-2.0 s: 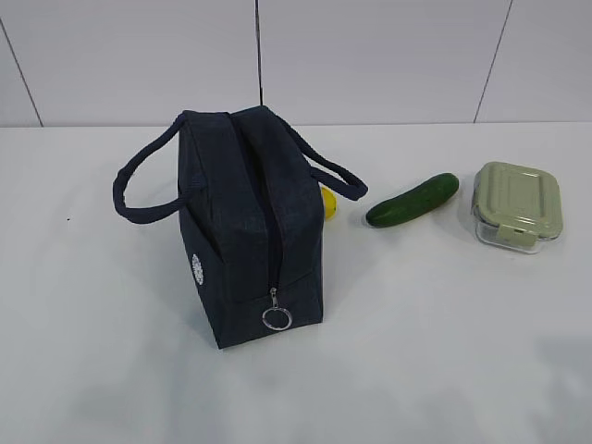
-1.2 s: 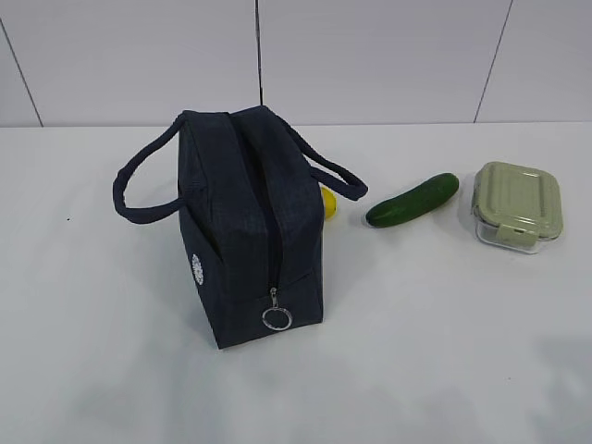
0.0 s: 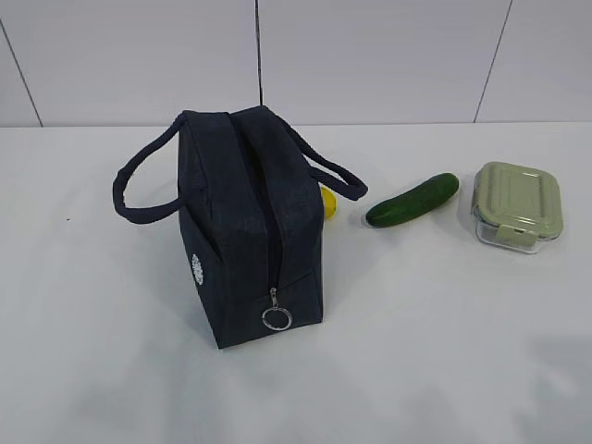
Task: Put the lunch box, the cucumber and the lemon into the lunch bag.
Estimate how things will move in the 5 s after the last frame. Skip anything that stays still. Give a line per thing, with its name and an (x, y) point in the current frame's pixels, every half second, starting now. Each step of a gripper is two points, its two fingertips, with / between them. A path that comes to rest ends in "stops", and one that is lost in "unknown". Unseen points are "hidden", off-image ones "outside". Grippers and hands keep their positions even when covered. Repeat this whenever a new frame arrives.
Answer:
robot's right gripper: outside outside outside outside outside (555, 115)/outside outside (572, 168)/outside (565, 154)/(590, 185) (557, 166)/(582, 196) (565, 171)/(584, 200)

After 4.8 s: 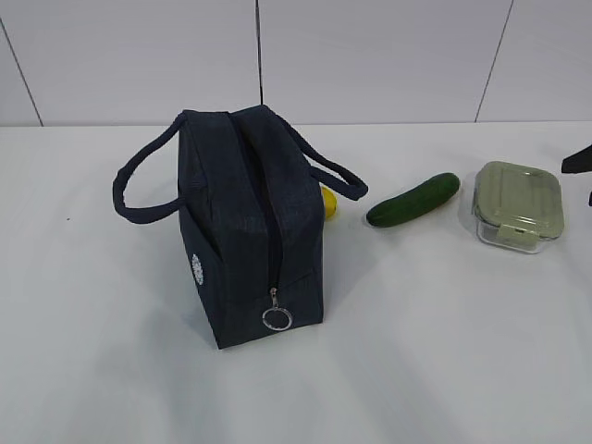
robot's right gripper: (564, 170)/(587, 198) (557, 183)/(570, 213) (550, 188)/(561, 216) (550, 186)/(561, 214) (550, 186)/(561, 216) (548, 183)/(559, 213) (534, 183)/(546, 212) (530, 185)/(541, 214) (530, 186)/(541, 214) (531, 191)/(540, 214) (531, 193)/(541, 215)

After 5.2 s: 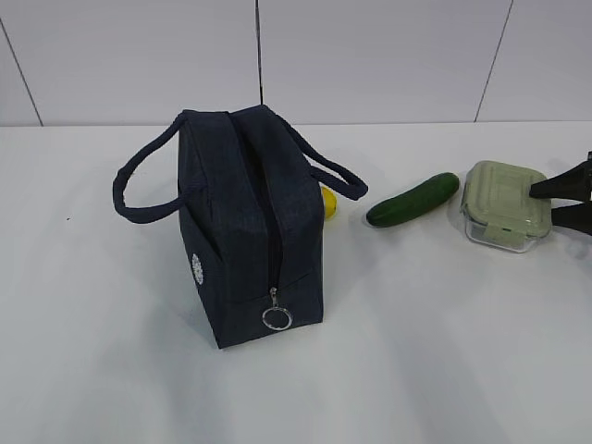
robot's right gripper: (531, 194)/(541, 216) (531, 195)/(541, 217) (531, 194)/(541, 216) (531, 194)/(541, 216) (532, 194)/(540, 213) (532, 194)/(540, 213) (532, 196)/(540, 214) (531, 196)/(541, 217) (519, 198)/(530, 218) stops

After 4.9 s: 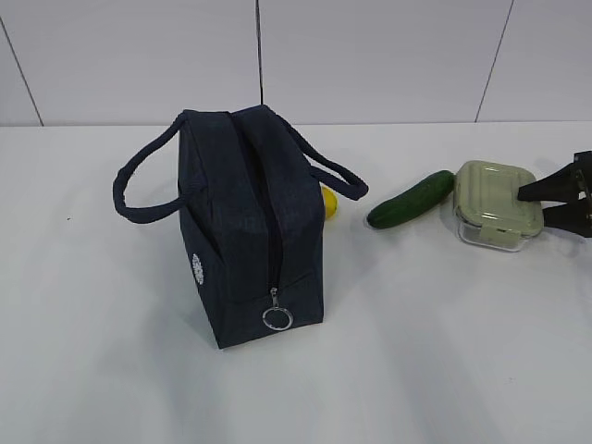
glass lunch box with green lid: (498, 204) (497, 208) (497, 206) (497, 205) (498, 201) (502, 189) (507, 178) (509, 165) (501, 158) (496, 155) (493, 156)
robot's left gripper: outside outside outside outside outside outside outside outside outside (54, 109)/(80, 95) (159, 154)/(185, 142)
robot's right gripper: (519, 198)/(530, 218) (520, 199)/(529, 217) (520, 199)/(529, 216) (520, 197)/(529, 216) (520, 194)/(529, 214) (524, 183)/(533, 203) (531, 166)/(539, 186) (535, 153)/(544, 174) (539, 140)/(547, 162) (510, 140)/(518, 161) (510, 140)/(518, 161)

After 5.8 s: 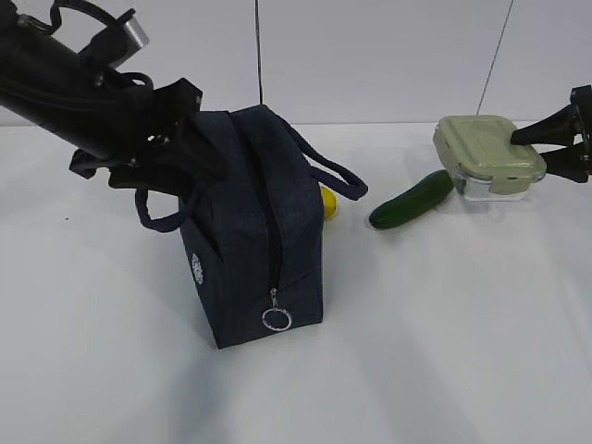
glass lunch box with green lid: (488, 157) (488, 154) (488, 152) (488, 152) (488, 152) (468, 144) (442, 120) (378, 74) (320, 60) (292, 103) (295, 149)
navy lunch bag: (250, 225) (260, 224) (262, 223) (263, 223) (269, 221) (271, 222) (270, 222) (270, 222) (270, 221) (272, 221) (276, 224)
robot's left gripper: (201, 191)/(231, 178) (225, 181)/(233, 176) (222, 179)/(236, 170) (224, 191)/(255, 169) (244, 187)/(251, 182) (246, 186)/(247, 186) (238, 192)/(239, 192) (238, 191)/(238, 191) (238, 188)/(238, 188) (241, 181)/(241, 181) (242, 180)/(242, 180)
robot's right gripper: (510, 140)/(518, 161) (510, 136)/(518, 158) (510, 135)/(518, 157) (510, 135)/(518, 156) (510, 134)/(518, 156) (493, 126)/(500, 149) (462, 100)/(469, 123) (404, 51)/(410, 77) (342, 17)/(350, 47) (309, 65)/(322, 90) (308, 116)/(325, 134)

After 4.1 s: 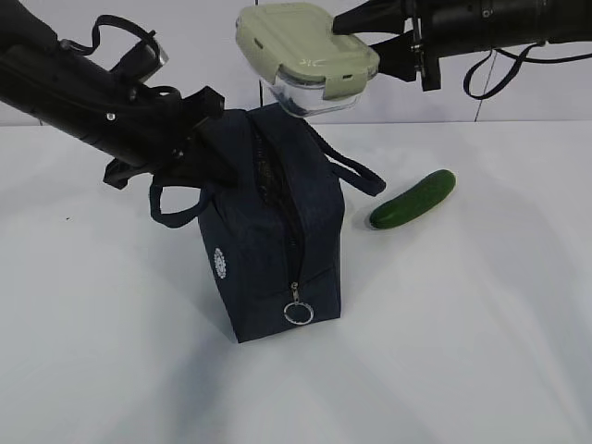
glass lunch box with green lid: (306, 58) (288, 116) (297, 158) (298, 181) (292, 200) (281, 216) (271, 229) hidden hidden hidden (239, 239)
navy lunch bag: (270, 220) (272, 221) (277, 225) (277, 223) (273, 223) (266, 226) (261, 228) (259, 228) (255, 227) (247, 225) (240, 223)
robot's left gripper: (239, 186)/(240, 186) (241, 181)/(242, 181) (242, 181)/(242, 180) (251, 174)/(252, 174) (252, 176)/(252, 175) (253, 174)/(254, 174) (254, 179)/(254, 179) (253, 181)/(253, 181) (246, 184)/(246, 184) (244, 182)/(244, 182) (198, 179)/(198, 179)
robot's right gripper: (328, 27)/(337, 57) (305, 80)/(320, 103) (312, 129)/(330, 145) (306, 151)/(325, 165) (269, 177)/(291, 182) (257, 211)/(278, 215) (233, 198)/(258, 206) (229, 98)/(256, 107) (324, 94)/(353, 95) (411, 100)/(445, 110) (407, 127)/(440, 138)

